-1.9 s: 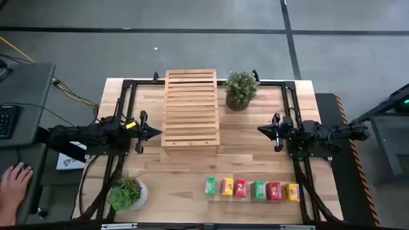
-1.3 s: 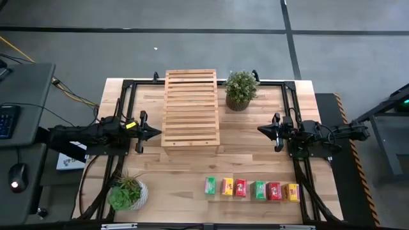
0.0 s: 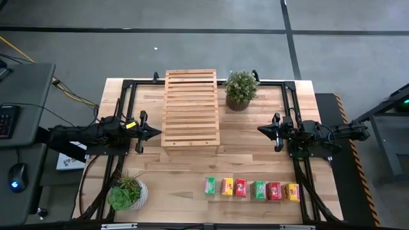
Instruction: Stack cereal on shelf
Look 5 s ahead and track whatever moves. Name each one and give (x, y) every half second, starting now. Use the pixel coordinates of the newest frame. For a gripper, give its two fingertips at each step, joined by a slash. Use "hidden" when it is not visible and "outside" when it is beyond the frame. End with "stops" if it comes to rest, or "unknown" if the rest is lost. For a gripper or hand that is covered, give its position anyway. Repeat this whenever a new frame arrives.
robot's left gripper: (161, 133)/(161, 133) (161, 133)/(161, 133) (161, 133)/(161, 133) (161, 133)/(161, 133) (161, 133)/(161, 133) (142, 108)/(142, 108) (186, 128)/(183, 134) (205, 163)/(197, 173) (213, 188)/(203, 191) (215, 186)/(205, 189) (216, 185)/(206, 189)

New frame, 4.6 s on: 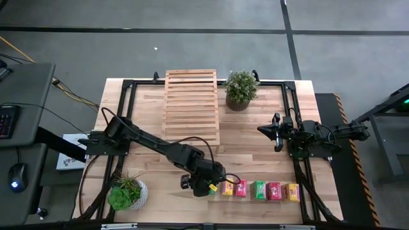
light green cereal box: (210, 186) (210, 186) (210, 186) (210, 186) (210, 186) (210, 186) (210, 186) (210, 186) hidden hidden (201, 137)
robot's left gripper: (215, 186)/(205, 188) (217, 184)/(207, 188) (221, 178)/(212, 185) (221, 179)/(211, 187) (211, 183)/(200, 188) (213, 184)/(202, 187) (215, 187)/(203, 189) (216, 185)/(205, 187) (214, 185)/(204, 187) (212, 184)/(206, 186) (197, 122)/(194, 131)

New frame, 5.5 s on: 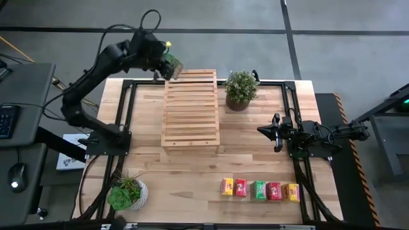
robot's left gripper: (166, 64)/(172, 68) (162, 64)/(168, 65) (167, 70)/(174, 70) (163, 69)/(170, 70) (163, 69)/(170, 70) (163, 70)/(172, 70) (164, 69)/(174, 70) (160, 66)/(170, 66) (148, 55)/(156, 56) (154, 66)/(154, 66) (160, 72)/(160, 72)

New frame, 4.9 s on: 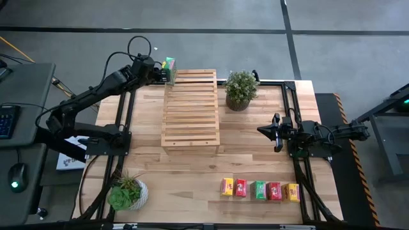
robot's left gripper: (160, 71)/(160, 71) (164, 75)/(164, 75) (162, 74)/(162, 74) (165, 71)/(165, 71) (169, 87)/(169, 87) (170, 87)/(170, 87) (167, 88)/(167, 88) (155, 86)/(155, 86) stops
robot's right gripper: (257, 129)/(257, 129) (257, 129)/(257, 129) (257, 129)/(257, 129) (257, 129)/(257, 129) (270, 110)/(270, 110) (255, 126)/(255, 125) (252, 167)/(263, 163) (256, 191)/(272, 192) (253, 191)/(269, 193) (252, 190)/(268, 192) (253, 190)/(265, 192)

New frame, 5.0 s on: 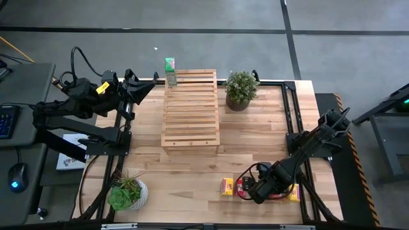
dark green cereal box: hidden hidden (261, 172) (228, 127) (205, 87) (207, 83) (212, 89) (217, 95) (213, 97) (209, 97) (207, 97)
robot's left gripper: (154, 83)/(154, 83) (154, 83)/(154, 83) (154, 82)/(154, 82) (151, 79)/(151, 79) (146, 75)/(146, 75) (145, 74)/(145, 74) (148, 72)/(148, 72) (154, 75)/(154, 75) stops
robot's right gripper: (253, 190)/(265, 192) (256, 190)/(263, 191) (268, 188)/(275, 186) (225, 120)/(230, 118) (206, 80)/(211, 80) (204, 73)/(210, 73) (213, 80)/(216, 78) (219, 95)/(223, 91) (216, 96)/(220, 92) (211, 97)/(216, 91) (205, 92)/(211, 85)

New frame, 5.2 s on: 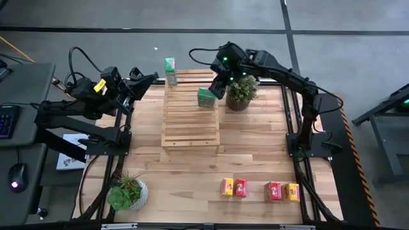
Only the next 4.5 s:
dark green cereal box: (206, 98) (206, 97) (206, 97) (206, 97) (206, 97) (206, 96) (205, 91) (201, 82) (186, 63) (186, 67)
robot's right gripper: (209, 89)/(214, 82) (224, 96)/(228, 87) (214, 105)/(217, 96) (214, 103)/(217, 94) (209, 103)/(213, 92) (204, 103)/(208, 92) (205, 101)/(207, 94) (197, 81)/(201, 75) (184, 64)/(190, 61) (184, 69)/(191, 68)

